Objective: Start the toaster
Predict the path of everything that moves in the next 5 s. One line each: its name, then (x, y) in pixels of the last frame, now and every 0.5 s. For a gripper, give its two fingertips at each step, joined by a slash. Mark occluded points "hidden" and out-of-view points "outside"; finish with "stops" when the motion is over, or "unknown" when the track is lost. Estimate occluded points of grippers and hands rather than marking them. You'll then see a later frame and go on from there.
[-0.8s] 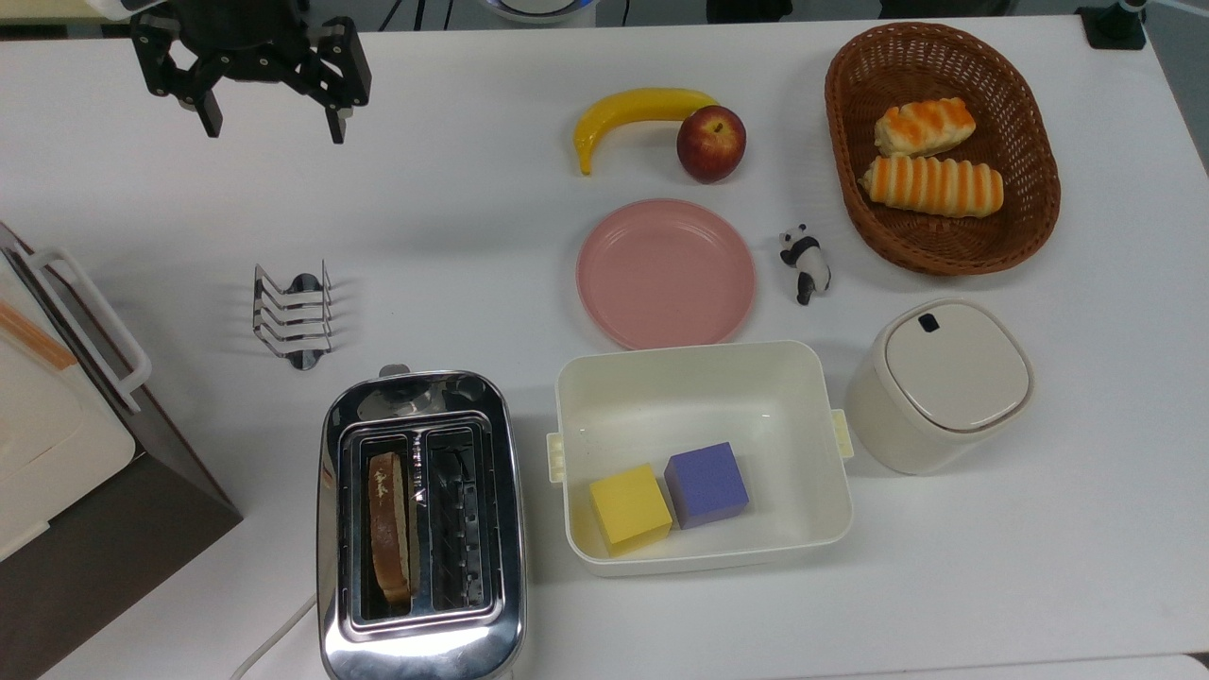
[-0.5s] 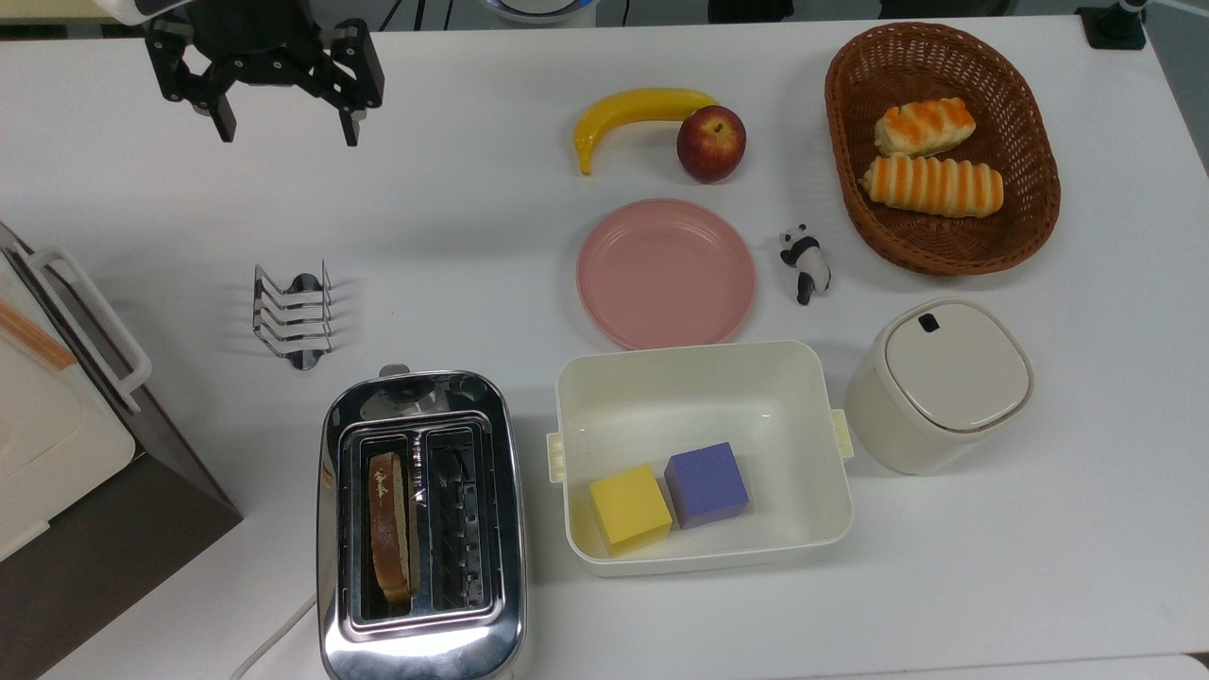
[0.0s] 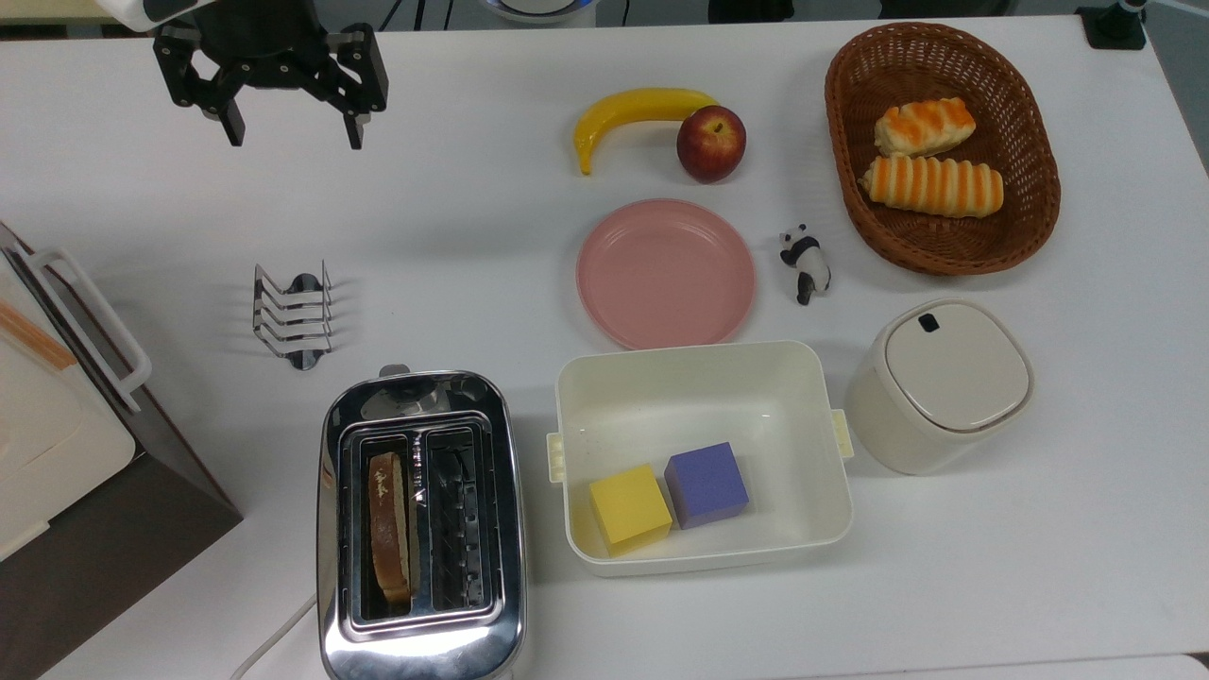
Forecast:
gripper: (243, 138)/(353, 141) (299, 153)/(327, 154) (310, 161)/(311, 161) (309, 233)/(310, 233) (343, 298)/(344, 298) (382, 344)/(383, 344) (394, 372)/(395, 372) (398, 391)/(399, 391) (404, 400)/(405, 400) (396, 401)/(397, 401) (345, 374)/(349, 374)

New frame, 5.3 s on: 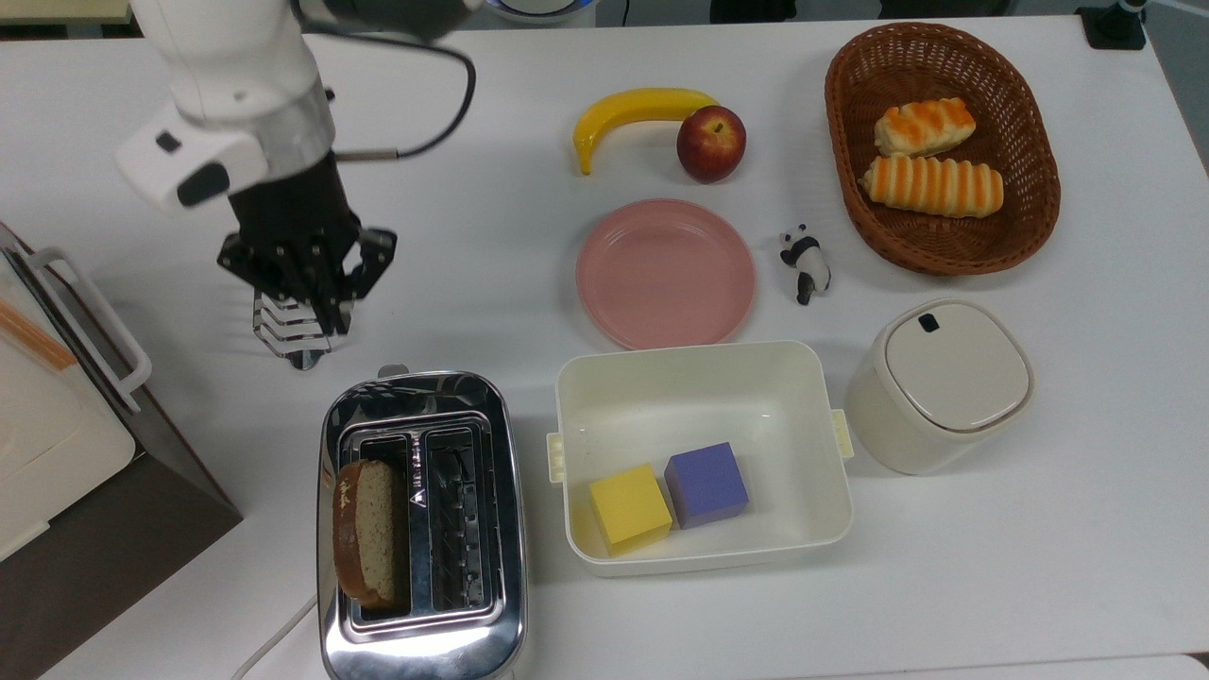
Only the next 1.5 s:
gripper: (333, 331)/(343, 330) (300, 238)/(373, 234) (272, 192)/(381, 185) (276, 191)/(385, 183)

